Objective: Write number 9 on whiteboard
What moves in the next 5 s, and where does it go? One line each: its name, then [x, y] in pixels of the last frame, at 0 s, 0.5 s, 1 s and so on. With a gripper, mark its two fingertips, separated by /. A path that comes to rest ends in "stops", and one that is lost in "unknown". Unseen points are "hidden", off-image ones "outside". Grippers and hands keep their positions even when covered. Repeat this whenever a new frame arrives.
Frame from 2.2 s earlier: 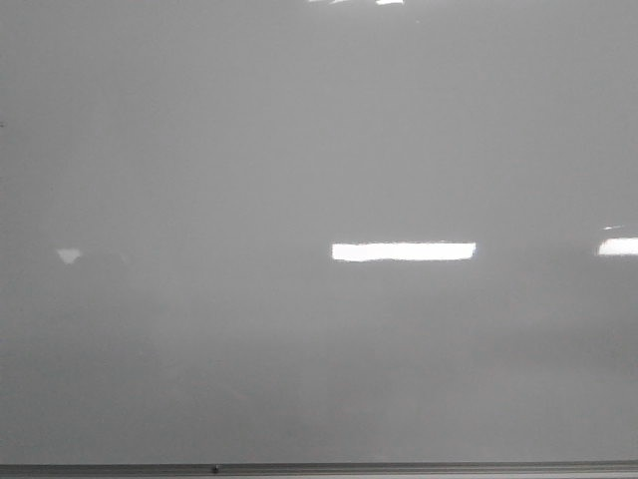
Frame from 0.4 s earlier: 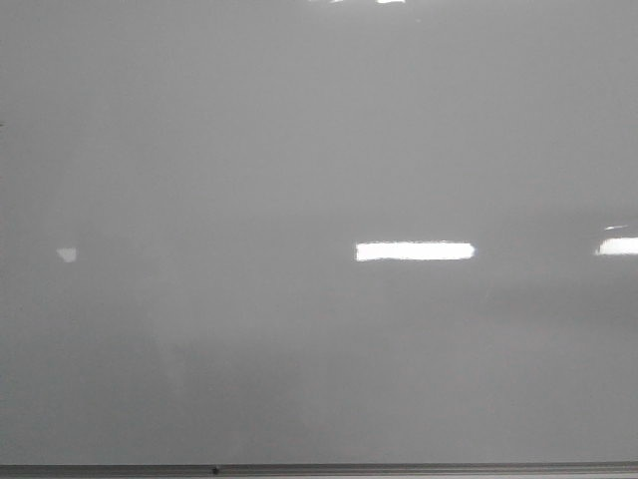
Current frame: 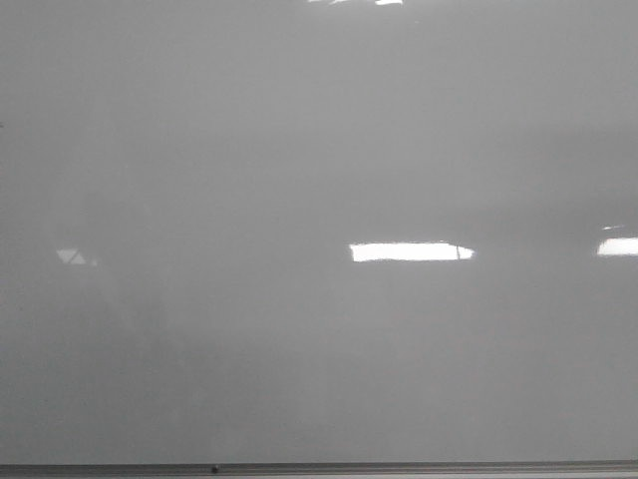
whiteboard marker with taped red piece: hidden hidden hidden hidden hidden hidden hidden [196, 208] [201, 229] [206, 246] [213, 249]
robot's left gripper: outside outside outside outside/[12, 261] outside/[42, 288] [8, 284]/[22, 282] [18, 290]/[33, 291] [217, 412]/[214, 434] [228, 442]/[223, 469] [229, 442]/[223, 469] [248, 439]/[243, 467]
robot's right gripper: outside outside outside outside outside outside outside outside outside/[405, 46] [202, 211]/[269, 201] [190, 236]/[240, 229]

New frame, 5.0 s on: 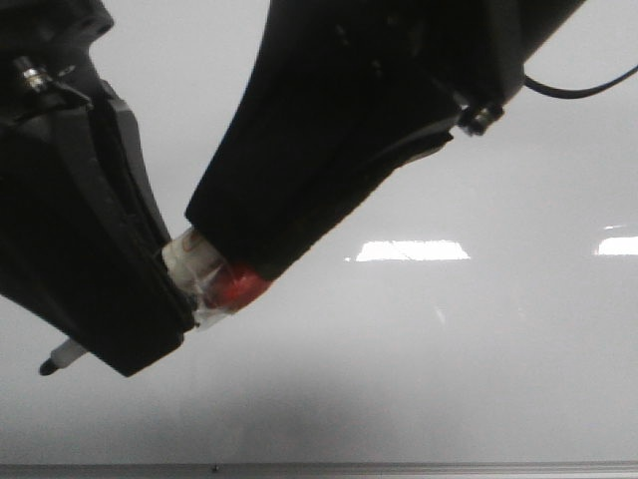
whiteboard marker with taped red piece: [212, 249] [226, 240] [344, 139] [336, 147] [329, 155] [321, 158] [313, 148] [304, 138] [174, 134] [121, 127] [120, 114]
robot's left gripper: [248, 439]/[243, 466] [251, 431]/[245, 467] [238, 295]/[237, 357] outside outside outside outside outside [110, 244]/[93, 326] [167, 253]/[164, 298] [166, 262]/[165, 286]
robot's right gripper: [187, 235]/[242, 228] [194, 241]/[227, 238] [356, 109]/[371, 119] [403, 69]/[423, 75] [343, 91]/[362, 95] [347, 134]/[366, 137] [364, 153]/[382, 155] [345, 177]/[362, 175] [164, 121]/[181, 105] [88, 110]/[110, 90] [85, 116]/[120, 83]

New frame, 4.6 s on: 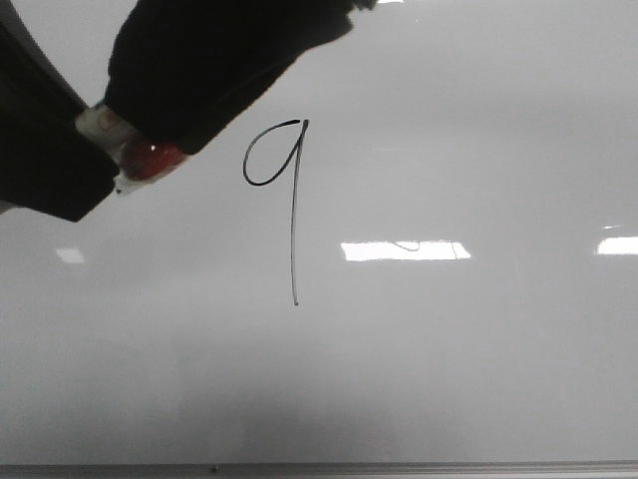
whiteboard marker with taped red piece: [118, 126] [120, 112] [54, 73] hidden hidden hidden hidden hidden hidden hidden hidden
robot's left gripper: [166, 260]/[164, 292] [166, 262]/[165, 286] [72, 213]/[79, 222] outside outside outside outside/[12, 271] outside outside outside outside
robot's right gripper: [92, 109]/[113, 89] [73, 99]/[127, 60] outside outside outside stops

